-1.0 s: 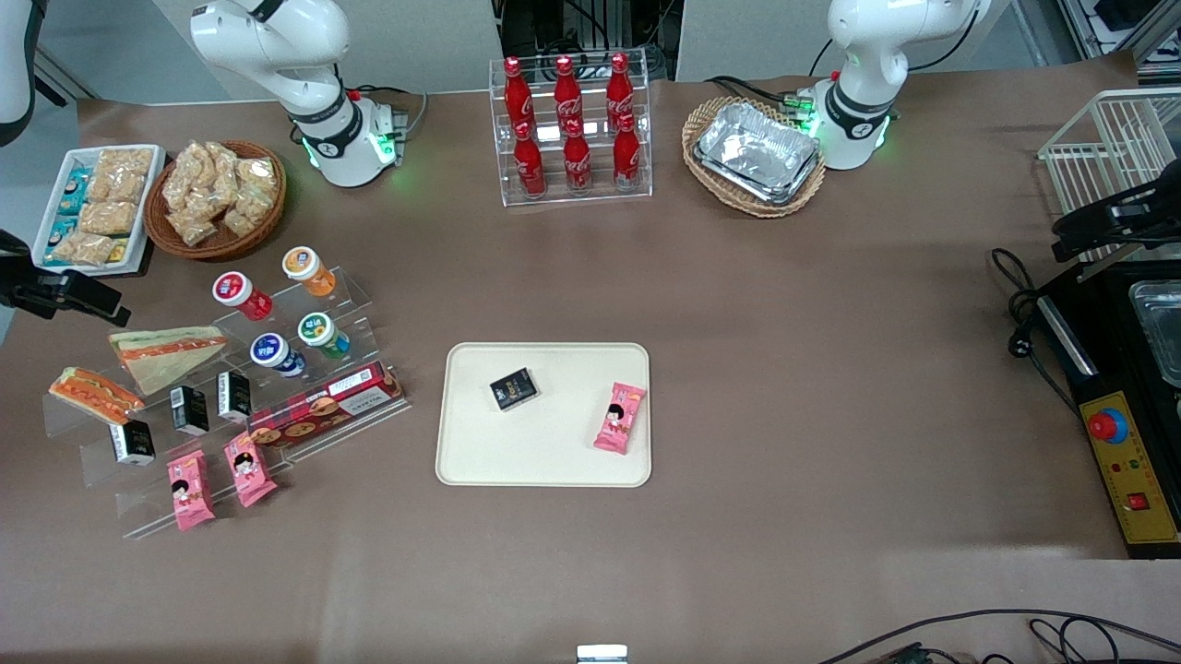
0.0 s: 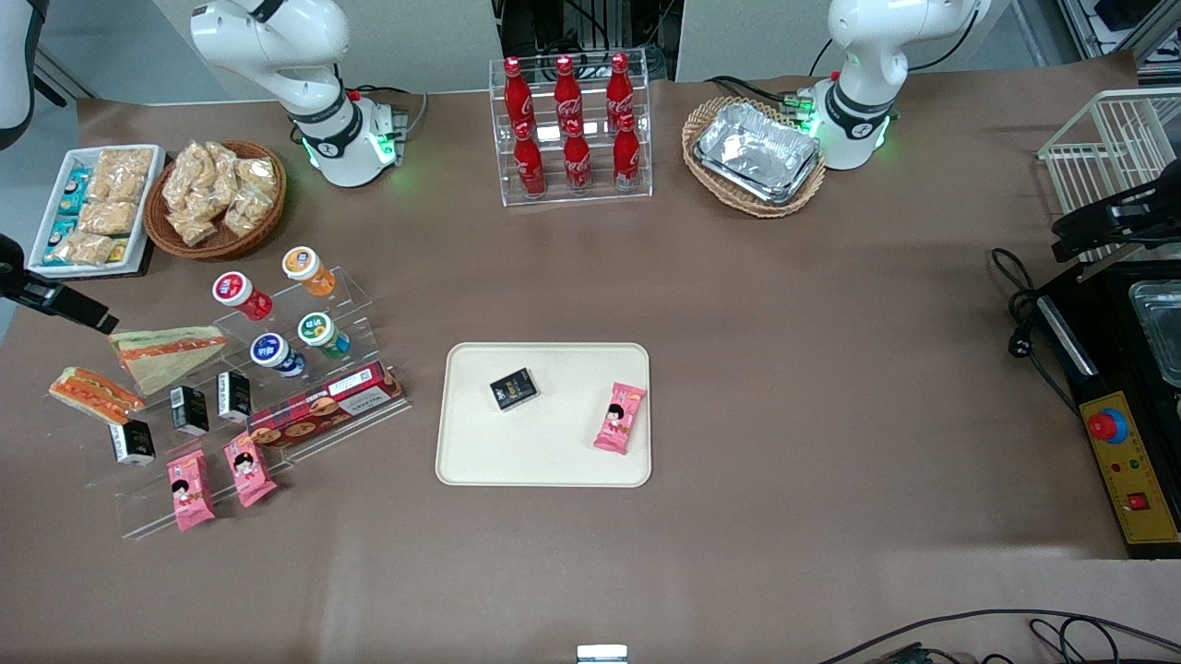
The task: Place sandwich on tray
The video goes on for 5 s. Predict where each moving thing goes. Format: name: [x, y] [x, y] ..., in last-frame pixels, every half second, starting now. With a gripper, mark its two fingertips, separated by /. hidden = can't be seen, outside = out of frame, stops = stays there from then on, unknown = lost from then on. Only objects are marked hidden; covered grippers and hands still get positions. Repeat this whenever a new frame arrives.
triangular sandwich with orange filling: [96, 395] [96, 395] [96, 395] [96, 395] [96, 395] [95, 395] [90, 399] [84, 403] [62, 378] [162, 371] [304, 388]
black two-finger gripper: [118, 321]/[111, 332] [23, 337]/[12, 345] outside outside [45, 354]/[7, 410] [76, 356]/[41, 411] [68, 366]/[41, 408] [61, 376]/[42, 405] [35, 347]/[18, 374] [140, 339]/[124, 369] [290, 360]/[275, 389]

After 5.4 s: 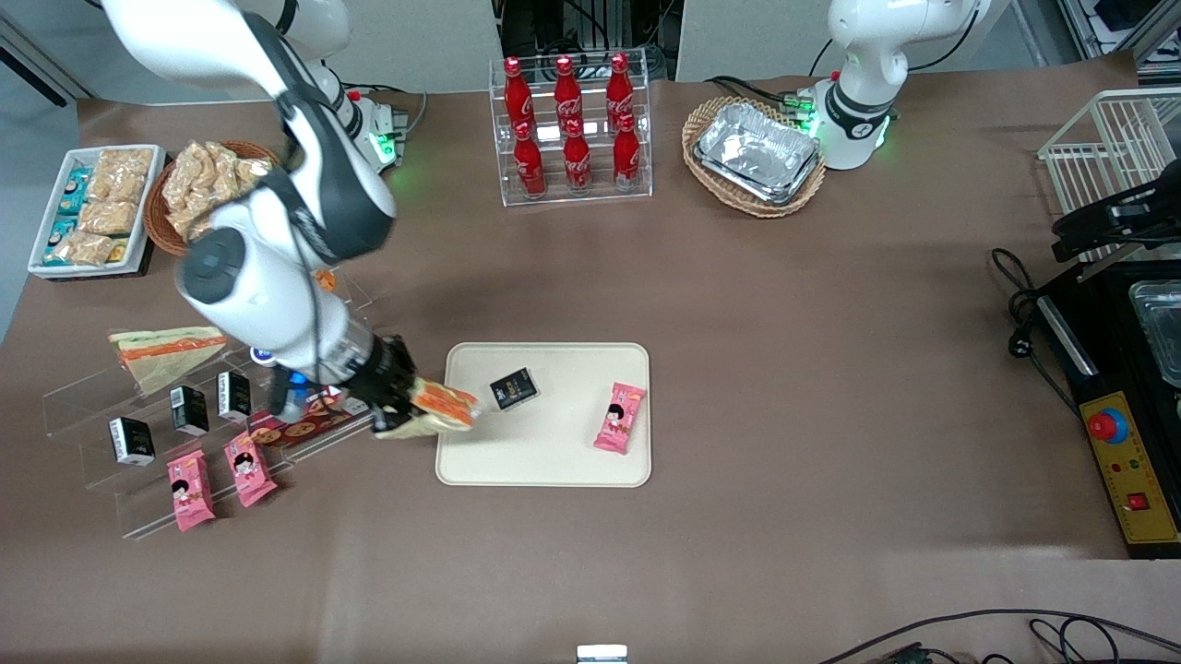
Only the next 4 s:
triangular sandwich with orange filling: [430, 408] [502, 441] [521, 458] stops
black two-finger gripper: [423, 384]/[410, 411] [495, 419]/[484, 445] [517, 438]/[506, 464] [520, 444]/[511, 469] [523, 436]/[509, 482] [519, 427]/[503, 489] [451, 401]/[439, 471] [307, 380]/[310, 442] [214, 395]/[209, 419]

